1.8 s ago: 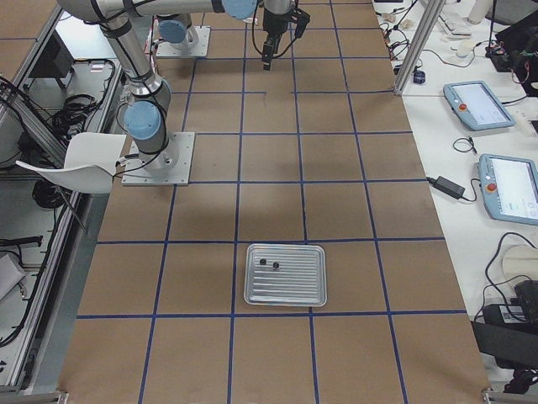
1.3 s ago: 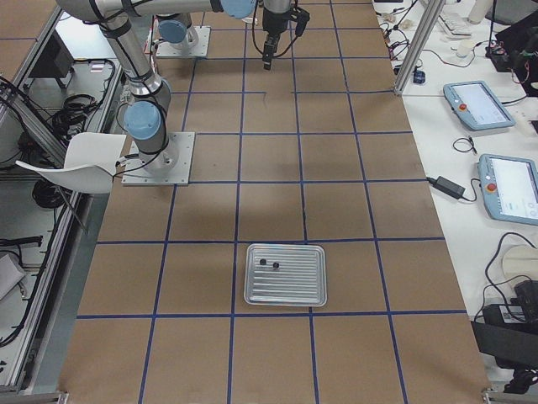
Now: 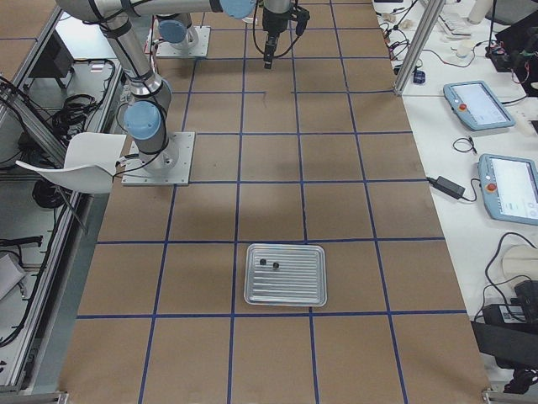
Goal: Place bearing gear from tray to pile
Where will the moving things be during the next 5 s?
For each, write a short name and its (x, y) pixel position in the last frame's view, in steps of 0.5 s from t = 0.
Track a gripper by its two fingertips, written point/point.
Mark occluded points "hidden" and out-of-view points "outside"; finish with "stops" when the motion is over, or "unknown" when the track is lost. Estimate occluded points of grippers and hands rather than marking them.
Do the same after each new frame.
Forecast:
robot's right gripper: (272, 51)/(268, 68) (272, 50)/(267, 67) (275, 56)/(268, 73) (283, 83)/(273, 102) (286, 136)/(275, 158) (283, 191)/(275, 216) (280, 228)/(274, 254) (281, 247)/(275, 271) (281, 254)/(276, 275) (280, 254)/(276, 275) (279, 261)/(277, 269)

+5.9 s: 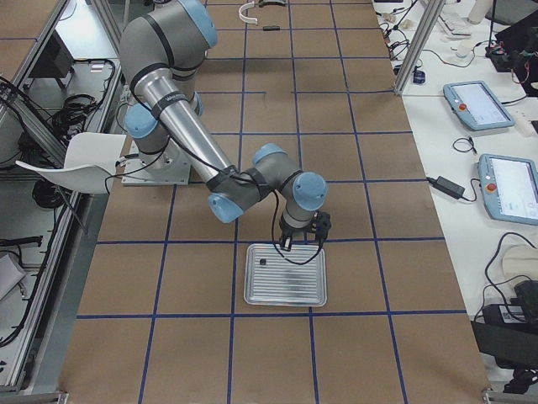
small black bearing gear: (285, 247) (301, 185) (300, 122) (290, 88) (282, 86) hidden hidden hidden hidden (278, 86) (279, 85)
robot's left gripper: outside outside outside outside outside outside outside (292, 13)/(292, 23) (292, 55)/(293, 65) (285, 72)/(286, 84) (279, 78)/(279, 89)
robot's right gripper: (284, 238)/(283, 245) (309, 162)/(307, 167) (304, 104)/(302, 108) (288, 81)/(286, 84) (281, 82)/(280, 85) (282, 80)/(279, 87) (301, 79)/(295, 95) (302, 117)/(298, 137) (280, 174)/(278, 198) (265, 218)/(263, 244) (264, 242)/(262, 267)

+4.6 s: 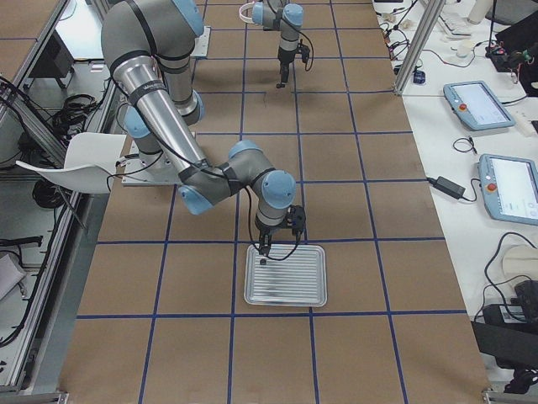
small black bearing gear: (263, 262) hidden hidden hidden (264, 269) (272, 240) (279, 208) (281, 157) (283, 106) (279, 89) (276, 91)
robot's left gripper: (282, 74)/(282, 86) (280, 80)/(280, 89) (282, 79)/(282, 82) (290, 44)/(289, 47) (288, 12)/(288, 14) (284, 12)/(283, 14) (284, 11)/(282, 14) (288, 2)/(285, 9) (293, 1)/(291, 9) (295, 6)/(294, 14) (295, 15)/(294, 24)
robot's right gripper: (264, 226)/(262, 251) (264, 244)/(262, 269) (263, 251)/(262, 274) (262, 254)/(261, 273) (260, 261)/(260, 268) (261, 251)/(261, 258) (282, 183)/(281, 188) (291, 116)/(289, 121) (286, 85)/(284, 89) (278, 87)/(276, 91) (277, 86)/(275, 90)

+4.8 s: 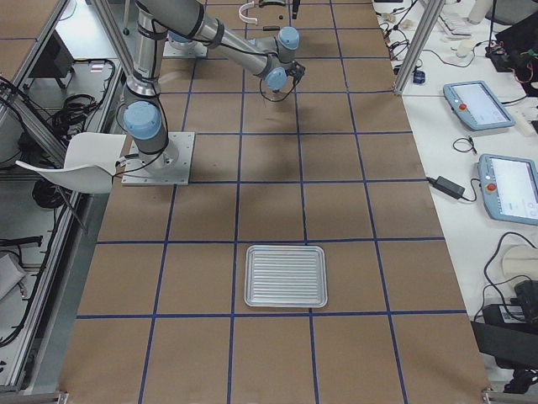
robot's left gripper: (296, 11)/(294, 19) (292, 19)/(292, 28) (287, 37)/(289, 47) (284, 61)/(289, 72) (277, 77)/(281, 89) (276, 82)/(279, 93) (277, 84)/(279, 93) (278, 84)/(279, 87) (286, 61)/(287, 65) (289, 32)/(289, 34) (284, 21)/(284, 24)
robot's right gripper: (277, 88)/(275, 92) (282, 80)/(277, 91) (293, 75)/(286, 91) (287, 70)/(281, 88) (276, 59)/(272, 76) (273, 58)/(269, 75) stops

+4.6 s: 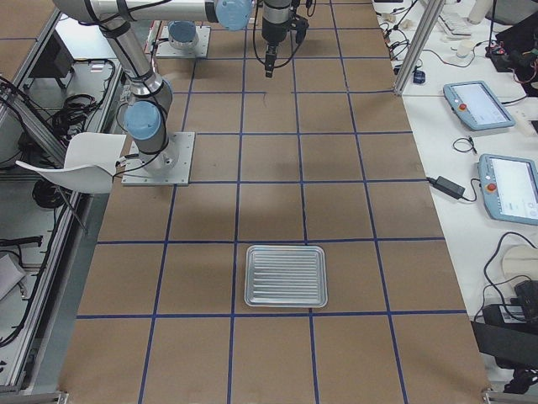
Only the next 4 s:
robot's left gripper: (288, 28)/(287, 30) (284, 21)/(283, 23) (281, 15)/(280, 18) (279, 16)/(278, 19) (280, 15)/(279, 20) (286, 7)/(284, 14) outside/(291, 4) outside outside

